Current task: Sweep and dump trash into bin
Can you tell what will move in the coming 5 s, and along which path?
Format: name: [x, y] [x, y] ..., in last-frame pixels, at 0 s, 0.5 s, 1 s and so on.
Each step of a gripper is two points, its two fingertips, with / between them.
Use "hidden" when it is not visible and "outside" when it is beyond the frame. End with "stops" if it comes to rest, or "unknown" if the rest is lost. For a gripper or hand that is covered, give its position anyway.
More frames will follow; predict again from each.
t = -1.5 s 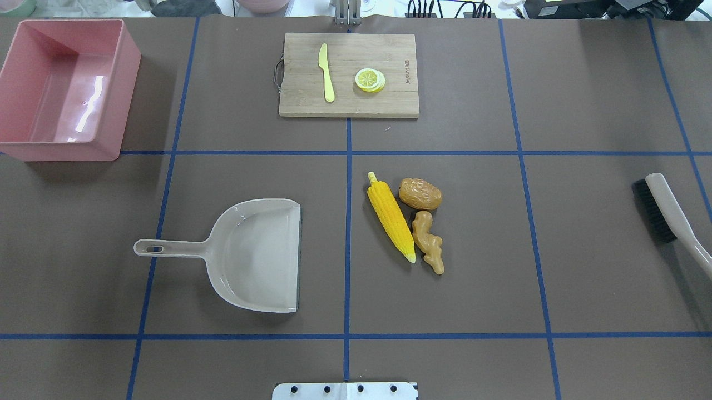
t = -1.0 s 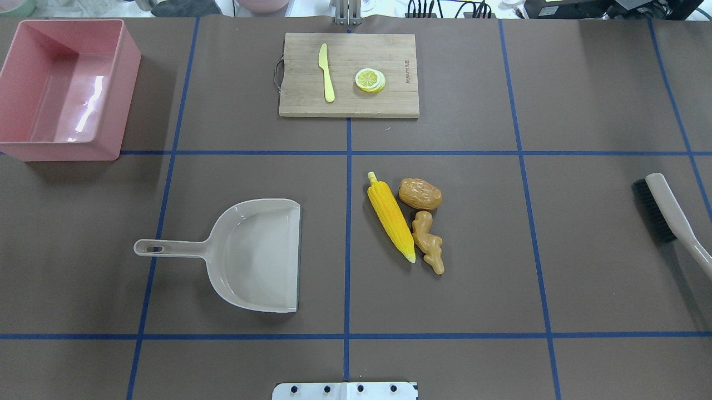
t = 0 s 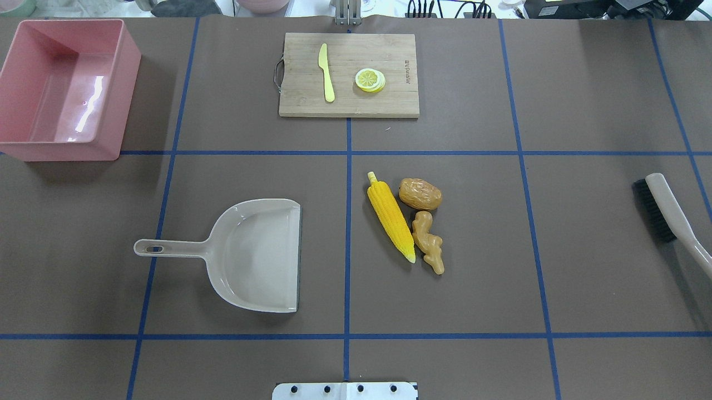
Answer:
robot's left gripper: outside outside outside outside outside outside outside outside outside/[17, 134] [41, 106]/[65, 139] [75, 107]/[86, 147]
robot's right gripper: outside outside outside outside outside outside [697, 261]/outside [695, 274]/outside [701, 279]/outside stops

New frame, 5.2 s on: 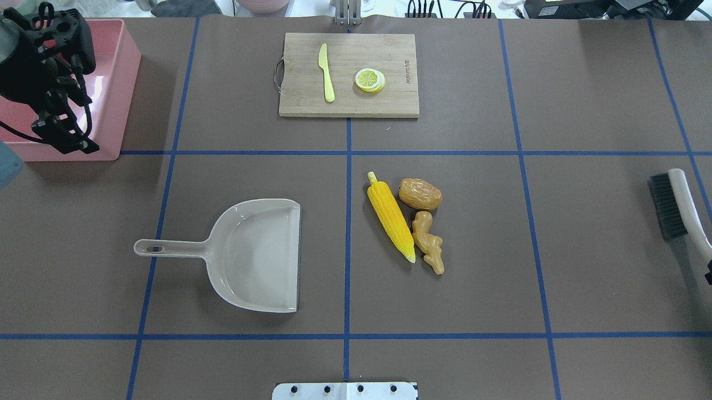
white brush with black bristles: [684, 217] [677, 210] [664, 202] [599, 188] [538, 186] [500, 202] [480, 207] [468, 207] [466, 207] [466, 207] [459, 208]
robot's left gripper: [90, 110]/[96, 152] [143, 138]/[141, 183] [175, 182]/[167, 227] [167, 203]/[159, 248] [170, 205]/[166, 247] [175, 210]/[170, 251] [177, 217]/[171, 258] [178, 218]/[172, 259] [181, 217]/[174, 259] [177, 221]/[170, 264] [166, 229]/[159, 271]
robot's right gripper: [704, 282]/outside [703, 279]/outside [688, 269]/[700, 267] [625, 252]/[635, 249] [566, 249]/[575, 246] [525, 268]/[534, 264] [504, 272]/[515, 270] [487, 272]/[498, 269] [486, 272]/[496, 269] [485, 272]/[496, 269] [480, 269]/[490, 267]

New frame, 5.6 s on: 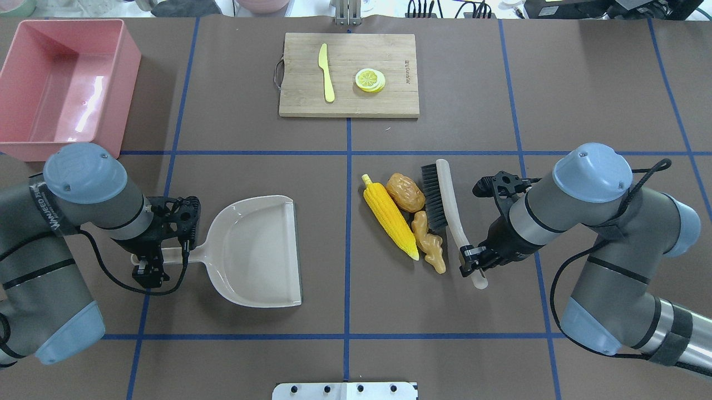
white brush with black bristles: [446, 210] [428, 217] [405, 227] [376, 243] [353, 251] [345, 249] [343, 244] [340, 230] [326, 234] [312, 239] [298, 243]
yellow corn cob: [389, 217] [376, 225] [355, 235] [324, 249] [303, 257] [300, 258] [300, 258] [299, 257] [292, 261] [284, 267] [277, 272]
brown potato: [405, 192] [393, 193] [371, 199] [344, 207] [325, 211] [318, 210] [316, 208] [309, 206] [299, 206] [288, 207] [278, 209]
ginger root: [428, 241] [421, 241] [399, 250] [366, 264] [342, 275] [336, 276] [335, 276] [335, 275] [339, 274] [343, 273] [346, 272]
robot's left gripper: [170, 238]/[164, 279] [178, 241]/[173, 277] [179, 247]/[176, 270] [175, 251]/[173, 265] [174, 249]/[173, 263] stops
robot's right gripper: [461, 274]/[472, 272] [442, 282]/[453, 280] [417, 292]/[429, 290] [381, 311]/[393, 309] [352, 323]/[365, 321] [341, 320]/[354, 319] [341, 315]/[354, 313] [351, 299]/[363, 295] [348, 309]/[360, 305] [334, 317]/[346, 312] [312, 315]/[324, 310]

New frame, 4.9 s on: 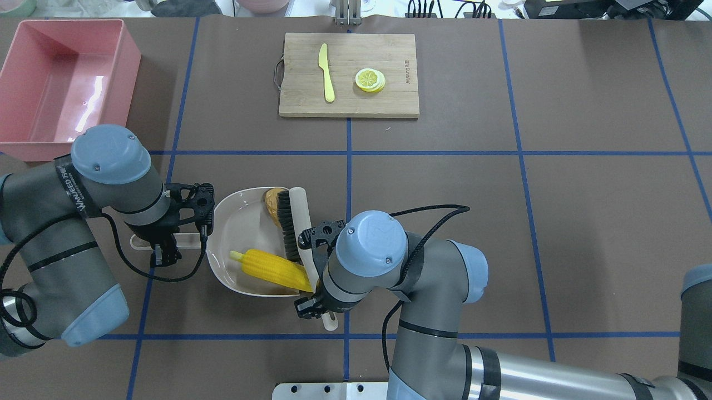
white dustpan: [241, 242] [242, 242] [243, 242] [243, 242] [243, 243] [246, 245] [248, 248] [251, 254] stops
white brush with black bristles: [300, 243] [293, 235] [324, 216] [378, 220] [413, 235] [420, 226] [427, 194] [437, 168] [416, 178] [403, 214] [400, 262]
yellow corn cob: [278, 271] [276, 274] [276, 274] [276, 274] [278, 276] [280, 278] [281, 281] [283, 287] stops
brown potato: [279, 208] [273, 211] [273, 211] [274, 211] [276, 212] [278, 214] [280, 216] [283, 223] stops
robot's left gripper: [177, 245]/[176, 259] [177, 245]/[176, 259] [178, 244]/[177, 258] [178, 244]/[177, 258] [180, 244]/[178, 258] [182, 244]/[180, 258] [184, 245]/[182, 259] [187, 251]/[185, 266] stops
robot's right gripper: [315, 315]/[328, 310] [303, 311]/[316, 307] [323, 284]/[337, 281] [383, 280]/[396, 280] [394, 304]/[408, 309] [396, 297]/[410, 301] [416, 247]/[429, 250] [442, 232]/[455, 235] [432, 238]/[443, 237] [455, 313]/[463, 309] outside/[485, 397]

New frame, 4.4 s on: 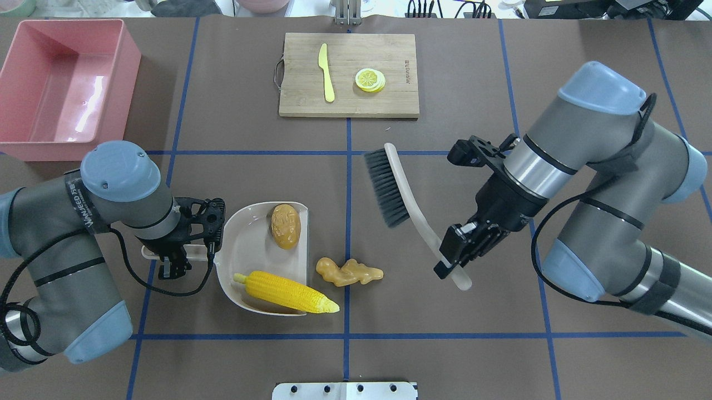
white brush with black bristles: [404, 201] [401, 249] [397, 297] [396, 330] [399, 321] [385, 310] [361, 299] [344, 282] [368, 256] [402, 259] [400, 290]
ginger root: [347, 272] [347, 272] [347, 272] [347, 272] [347, 271] [342, 263] [336, 252] stops
robot's right gripper: [439, 280]/[448, 277] [483, 387]/[489, 379] outside outside/[449, 396] [445, 393]/[453, 385] [429, 382]/[438, 375] [402, 369]/[412, 362] [380, 350]/[390, 343] [399, 322]/[409, 317] [436, 327]/[446, 322] [438, 360]/[448, 354]

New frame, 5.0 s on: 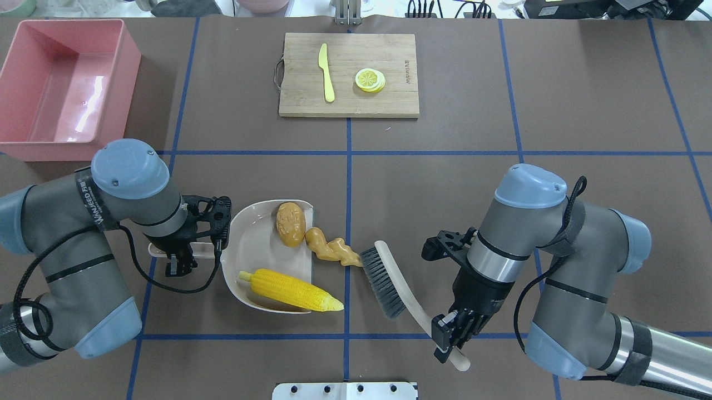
white brush with black bristles: [399, 293] [385, 292] [370, 291] [356, 287] [343, 280] [328, 274] [314, 271] [309, 265] [331, 241] [354, 218] [386, 178]
brown potato: [290, 223] [290, 223] [290, 223] [290, 223] [286, 224] [281, 224] [269, 222] [269, 220] [268, 218] [267, 216] [266, 210]
ginger root: [333, 248] [329, 249] [325, 250] [319, 247] [311, 238] [305, 235] [296, 229] [296, 227] [296, 226] [296, 225] [295, 220]
robot's right gripper: [438, 361]/[448, 356] [432, 374]/[442, 368] [410, 368]/[420, 362] [389, 354]/[400, 349] [380, 348]/[391, 343] [358, 342]/[370, 337] [344, 338]/[357, 334] [331, 338]/[344, 334] [330, 334]/[344, 330] [356, 296]/[370, 294] [402, 249]/[416, 249]

